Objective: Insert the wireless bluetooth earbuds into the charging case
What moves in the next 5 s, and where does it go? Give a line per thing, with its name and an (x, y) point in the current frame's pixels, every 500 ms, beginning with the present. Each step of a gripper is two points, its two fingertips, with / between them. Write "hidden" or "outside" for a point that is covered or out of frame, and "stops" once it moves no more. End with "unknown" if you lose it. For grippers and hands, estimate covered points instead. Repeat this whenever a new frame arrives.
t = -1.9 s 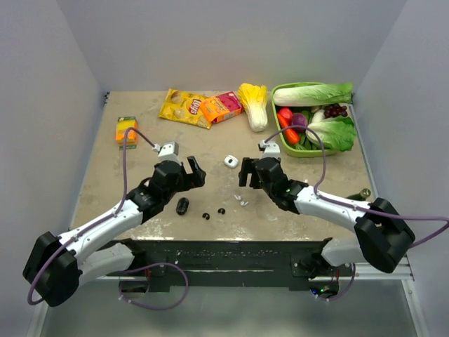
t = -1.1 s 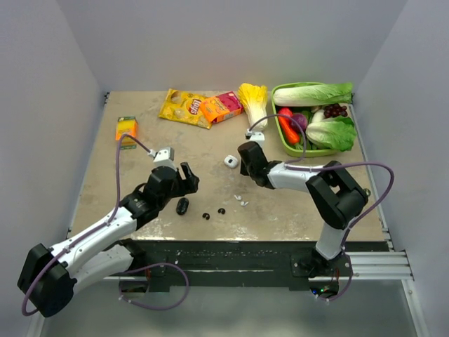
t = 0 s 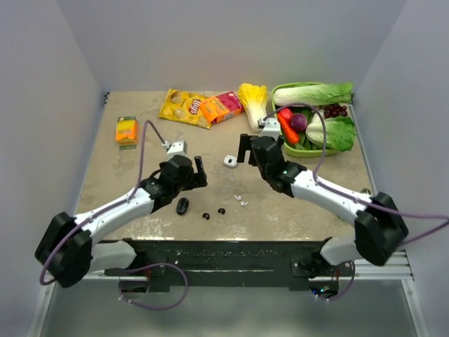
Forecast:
robot's left gripper: (182, 179)/(205, 176) (206, 162)/(227, 164) (219, 155)/(240, 161) (222, 155)/(240, 160) (218, 159)/(239, 166) (219, 158)/(238, 164) (219, 158)/(237, 164) (221, 159)/(237, 165) (224, 159)/(236, 164) (221, 158)/(234, 163) (218, 174)/(228, 184)
robot's right gripper: (242, 149)/(266, 149) (254, 157)/(279, 157) (252, 163)/(276, 161) (253, 162)/(277, 160) (255, 162)/(278, 159) (255, 162)/(278, 159) (255, 162)/(278, 160) (256, 162)/(280, 160) (256, 163)/(280, 160) (257, 155)/(281, 153) (248, 163)/(271, 155)

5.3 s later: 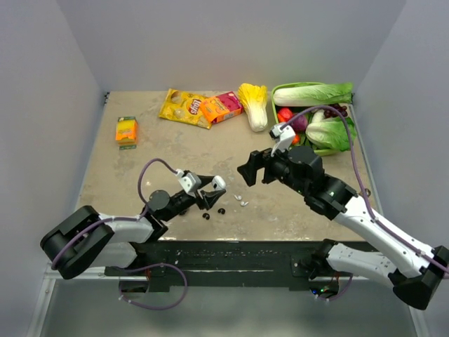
white charging case: (219, 183) (220, 191) stops
robot's left gripper: (217, 178)/(225, 190) (217, 183)/(226, 197) (218, 184)/(228, 198) stops
robot's right gripper: (239, 168)/(260, 158) (223, 186)/(243, 174) (214, 188)/(232, 176) (216, 191)/(234, 180) (220, 190)/(238, 181) (223, 187)/(241, 178) (220, 189)/(238, 179) (220, 192)/(237, 182) (224, 187)/(241, 178) (227, 184)/(238, 177) (224, 188)/(231, 183)

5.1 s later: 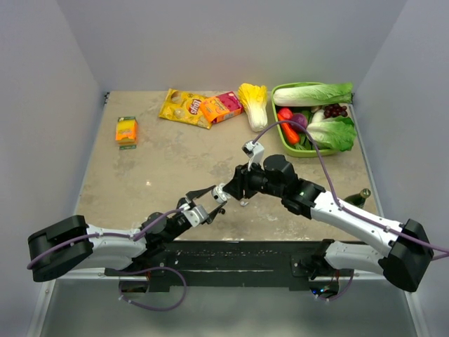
white charging case: (221, 193) (222, 194) (222, 194) (226, 190) (226, 191) (227, 196) (229, 201) (228, 203) stops
robot's left gripper: (217, 186)/(227, 201) (217, 187)/(227, 201) (218, 188)/(228, 202) (213, 177)/(231, 199) (210, 178)/(228, 198) (227, 189)/(235, 210) (231, 198)/(235, 216) (231, 200)/(234, 215) (232, 203)/(234, 216) (233, 206)/(234, 215) (234, 207)/(235, 214)
robot's right gripper: (223, 188)/(230, 183) (224, 188)/(228, 185) (227, 188)/(227, 188) (230, 182)/(231, 182) (237, 170)/(238, 169) (229, 187)/(230, 186) (229, 192)/(230, 191) (227, 195)/(227, 195) stops

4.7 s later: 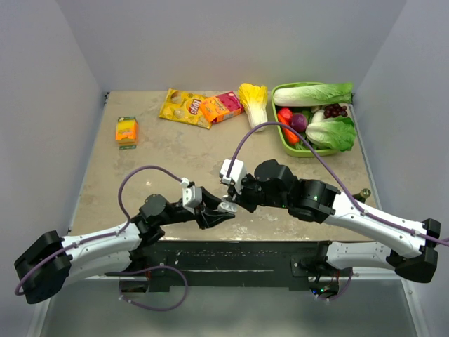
white charging case: (227, 206) (228, 206) (214, 202) (207, 200) stops
white earbud: hidden hidden (244, 204) (244, 204) (244, 204) hidden (239, 196) stops
robot's left gripper: (233, 206)/(234, 215) (234, 207)/(235, 214) (222, 204)/(224, 211) (214, 201)/(216, 208) stops
robot's right gripper: (228, 196)/(228, 196) (225, 200)/(231, 188) (240, 180)/(257, 166) (246, 204)/(255, 200) (247, 205)/(248, 205) (244, 204)/(244, 204) (241, 199)/(241, 198) (236, 189)/(239, 188) (242, 187)/(242, 187) (242, 191)/(242, 191) (239, 198)/(239, 198)

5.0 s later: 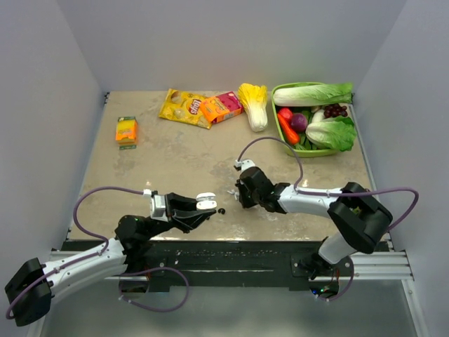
robot's right gripper: (240, 199)/(240, 199) (233, 193)/(242, 189) (232, 194)/(241, 190) (233, 197)/(242, 192) (231, 195)/(240, 191) (230, 193)/(238, 190) (233, 194)/(241, 191) (233, 195)/(241, 192) (234, 195)/(238, 194) (235, 196)/(237, 195) (246, 193)/(249, 192)

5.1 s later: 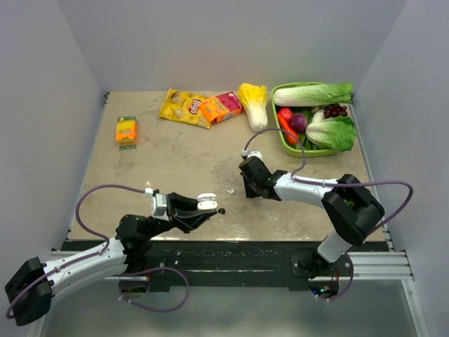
white charging case: (207, 201) (208, 201) (208, 201) (207, 202) (206, 202) (208, 202) (207, 203) (206, 202) (208, 197) (215, 187) (215, 178)
white earbud: hidden hidden (249, 190) (249, 189) (250, 190) (249, 190) (248, 191) (246, 192) hidden (240, 150) (239, 148)
robot's left gripper: (215, 203)/(216, 210) (215, 203)/(217, 209) (215, 202)/(216, 209) (212, 203)/(213, 211) (215, 203)/(216, 211) (216, 204)/(217, 211) (215, 204)/(216, 211) (215, 204)/(216, 211) (216, 198)/(218, 205) (221, 188)/(224, 194) (220, 178)/(224, 184)
robot's right gripper: (248, 191)/(251, 190) (245, 189)/(254, 186) (244, 187)/(254, 185) (245, 188)/(256, 186) (247, 189)/(256, 188) (247, 190)/(255, 188) (246, 190)/(250, 189) (245, 190)/(249, 189) (239, 156)/(242, 155) (238, 151)/(241, 150) (237, 145)/(240, 143)

